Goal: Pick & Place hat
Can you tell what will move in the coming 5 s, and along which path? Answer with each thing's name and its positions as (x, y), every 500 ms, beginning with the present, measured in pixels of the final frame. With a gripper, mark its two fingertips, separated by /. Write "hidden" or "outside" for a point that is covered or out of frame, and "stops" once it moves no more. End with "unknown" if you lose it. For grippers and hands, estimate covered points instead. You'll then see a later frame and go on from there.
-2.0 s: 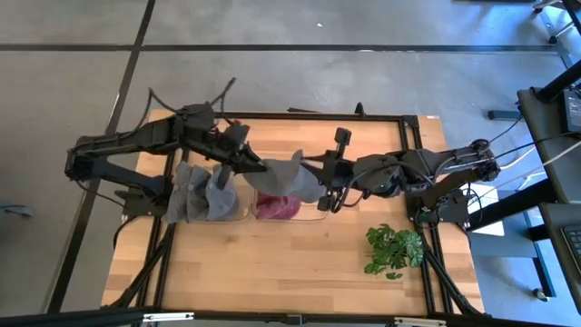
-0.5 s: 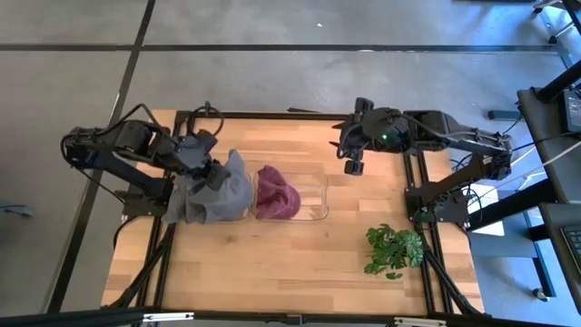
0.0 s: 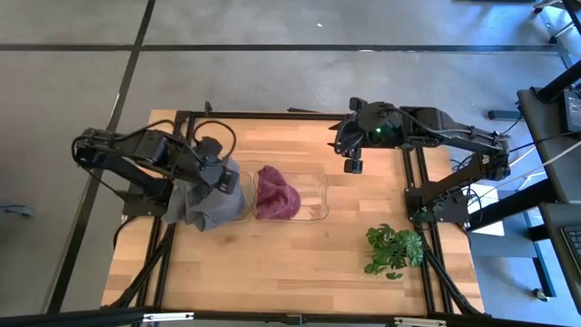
robot's left gripper: (228, 177)/(229, 177) (243, 182)/(244, 182) (245, 192)/(246, 192) (243, 199)/(244, 199) (247, 204)/(249, 204) (228, 203)/(230, 202) (225, 199)/(228, 199) (217, 187)/(227, 189) (217, 151)/(226, 156) (211, 142)/(211, 154) (217, 157)/(215, 167)
robot's right gripper: (328, 144)/(330, 130) (327, 148)/(328, 135) (326, 148)/(327, 134) (325, 150)/(326, 137) (326, 153)/(325, 139) (325, 154)/(324, 141) (325, 151)/(324, 137) (325, 150)/(324, 137) (345, 152)/(346, 140) (360, 145)/(362, 133) (341, 151)/(341, 140)

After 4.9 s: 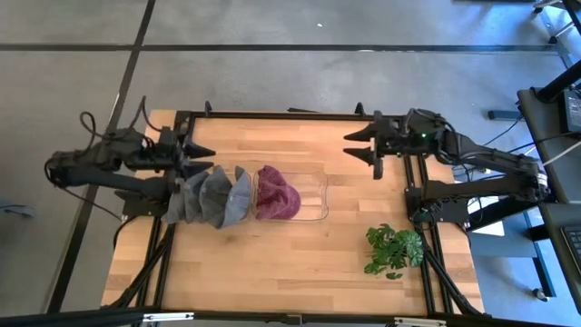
robot's left gripper: (217, 153)/(215, 163) (220, 168)/(217, 177) (225, 167)/(224, 176) (228, 163)/(228, 171) stops
robot's right gripper: (344, 149)/(345, 138) (352, 155)/(352, 143) (359, 160)/(359, 149) (368, 158)/(368, 147) (370, 160)/(371, 150) (367, 161)/(368, 152) stops

